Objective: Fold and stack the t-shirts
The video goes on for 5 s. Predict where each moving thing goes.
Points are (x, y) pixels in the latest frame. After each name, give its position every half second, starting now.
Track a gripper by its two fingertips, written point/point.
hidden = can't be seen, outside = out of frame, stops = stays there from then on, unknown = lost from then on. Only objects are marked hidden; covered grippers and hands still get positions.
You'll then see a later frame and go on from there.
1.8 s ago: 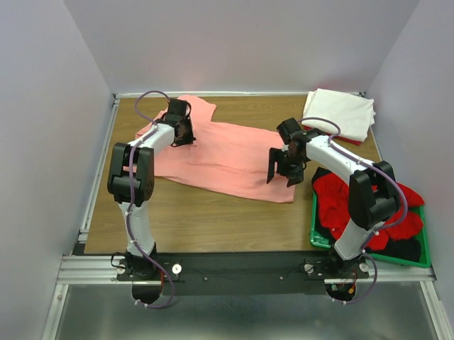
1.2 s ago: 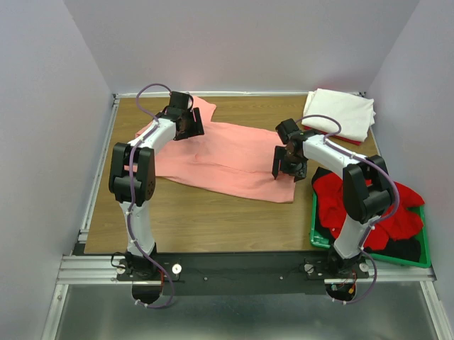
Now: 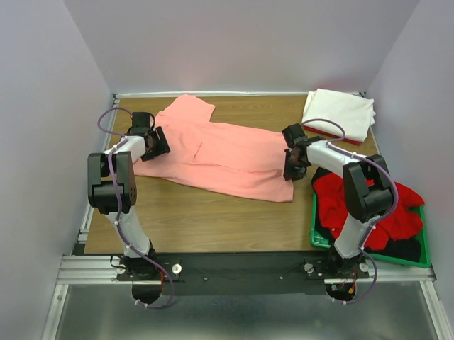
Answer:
pink t-shirt: (214, 155) (214, 155) (214, 156) (214, 157) (214, 157) (214, 158) (212, 166) (211, 177) (211, 178) (211, 182) (211, 187)
robot's left gripper: (153, 157)/(167, 152) (152, 157)/(166, 151) (151, 157)/(165, 152) (146, 148)/(160, 142) (154, 154)/(168, 149) (153, 158)/(167, 153) (152, 175)/(165, 167) (149, 176)/(162, 167) (157, 133)/(171, 127) (165, 156)/(178, 151) (162, 166)/(176, 160)
robot's right gripper: (287, 179)/(292, 180) (290, 180)/(292, 180) (289, 181)/(298, 183) (291, 182)/(307, 183) (265, 165)/(281, 168) (262, 178)/(277, 180) (263, 182)/(278, 185) (268, 188)/(285, 190) (269, 168)/(287, 170) (268, 170)/(285, 172) (269, 177)/(286, 180)

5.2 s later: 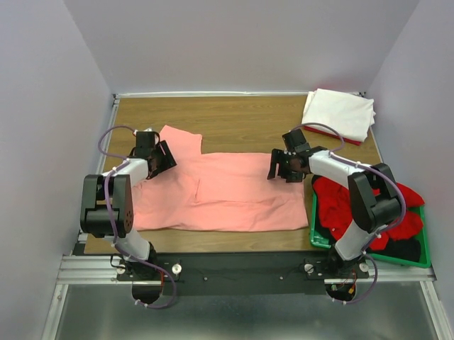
pink t-shirt: (211, 188) (211, 192) (211, 192) (211, 192) (211, 192) (211, 192) (211, 192) (211, 192) (211, 187) (211, 169) (211, 152)
robot's left gripper: (161, 170)/(174, 164) (154, 143)/(169, 137) (154, 124)/(167, 121) (153, 122)/(166, 119) (155, 127)/(166, 125) (159, 129)/(169, 128) (161, 130)/(168, 129) (165, 129)/(165, 129) (167, 125)/(167, 125) (166, 99)/(166, 99) (166, 94)/(166, 94)
robot's right gripper: (268, 179)/(285, 182) (277, 166)/(295, 169) (294, 155)/(306, 158) (295, 156)/(302, 158) (296, 156)/(298, 157) (296, 156)/(298, 157) (296, 156)/(298, 157) (296, 156)/(296, 156) (295, 153)/(295, 153) (290, 136)/(290, 136) (289, 119)/(289, 119)

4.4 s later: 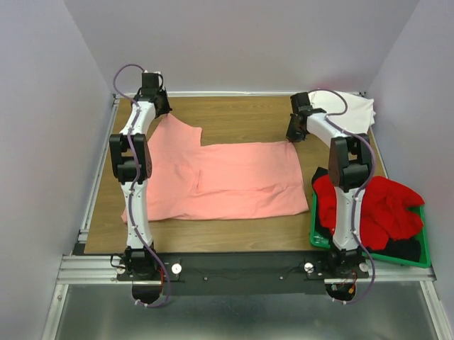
pink t-shirt: (211, 177) (211, 152) (212, 155) (214, 161) (215, 166) stops
robot's left gripper: (167, 111)/(167, 111) (166, 87)/(166, 87) (162, 112)/(162, 112) (154, 136)/(154, 136) (143, 143)/(143, 143) (134, 160)/(144, 156) (147, 155)/(157, 150) (156, 143)/(166, 138) (164, 146)/(174, 142) (172, 150)/(179, 147) (180, 156)/(180, 156)
robot's right gripper: (291, 141)/(291, 141) (289, 118)/(289, 118) (293, 130)/(293, 130) (297, 140)/(297, 140) (297, 148)/(297, 148) (293, 161)/(305, 164) (288, 150)/(302, 154) (278, 160)/(291, 163) (278, 166)/(292, 169) stops

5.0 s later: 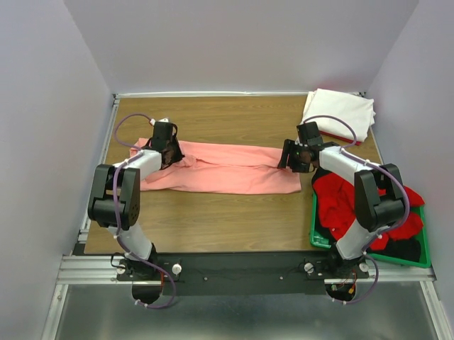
robot's left gripper: (180, 157)/(180, 157) (186, 171)/(187, 171) (180, 167)/(191, 161) (164, 167)/(174, 161) (161, 166)/(171, 160) (159, 164)/(169, 159) (156, 161)/(167, 157) (154, 162)/(165, 158) stops
robot's right gripper: (278, 167)/(291, 170) (278, 169)/(291, 172) (278, 167)/(291, 170) (286, 156)/(296, 158) (288, 162)/(294, 164) (291, 164)/(291, 164) (293, 162)/(300, 164) (289, 155)/(300, 157) (280, 177)/(289, 179) (282, 177)/(289, 178) (285, 177)/(288, 177)

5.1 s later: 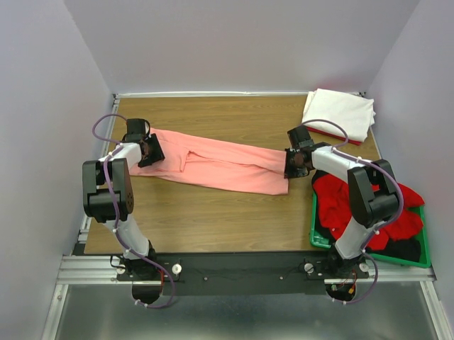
pink t-shirt: (209, 162) (209, 162) (208, 161) (208, 160) (207, 157) (210, 155) (214, 157) (214, 157) (218, 158) (226, 160) (230, 160)
robot's left gripper: (151, 163)/(162, 158) (151, 161)/(162, 157) (152, 156)/(163, 152) (152, 155)/(163, 152) (153, 148)/(163, 144) (156, 132)/(167, 129) (164, 130)/(175, 128) (162, 134)/(173, 131) (165, 138)/(176, 135) (188, 127)/(198, 127) (199, 124)/(209, 124)
robot's right gripper: (287, 177)/(287, 177) (289, 178)/(289, 178) (288, 182)/(298, 183) (280, 162)/(287, 163) (277, 178)/(282, 179) (264, 191)/(269, 191) (260, 185)/(270, 184) (272, 178)/(282, 177) (280, 190)/(280, 190) (275, 208)/(275, 208) (268, 215)/(268, 215)

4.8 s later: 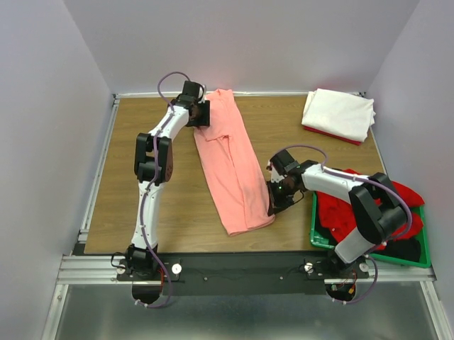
pink t-shirt: (230, 160) (230, 160) (230, 160) (230, 160) (230, 161) (231, 161) (231, 161) (231, 161) (229, 157) (226, 147) (224, 142)
robot's left gripper: (198, 125)/(208, 125) (188, 135)/(200, 135) (215, 202)/(227, 203) (223, 233)/(233, 234) (225, 229)/(235, 229) (221, 233)/(230, 233) (224, 232)/(232, 233) (231, 233)/(231, 233) (228, 220)/(228, 220) (217, 196)/(217, 196) (209, 172)/(209, 172)
robot's right gripper: (269, 214)/(269, 214) (268, 215)/(268, 215) (269, 213)/(269, 213) (271, 212)/(271, 212) (272, 215)/(272, 215) (273, 216)/(273, 216) (273, 216)/(273, 216) (273, 216)/(273, 216) (270, 206)/(270, 206) (261, 175)/(261, 175) (250, 152)/(250, 152)

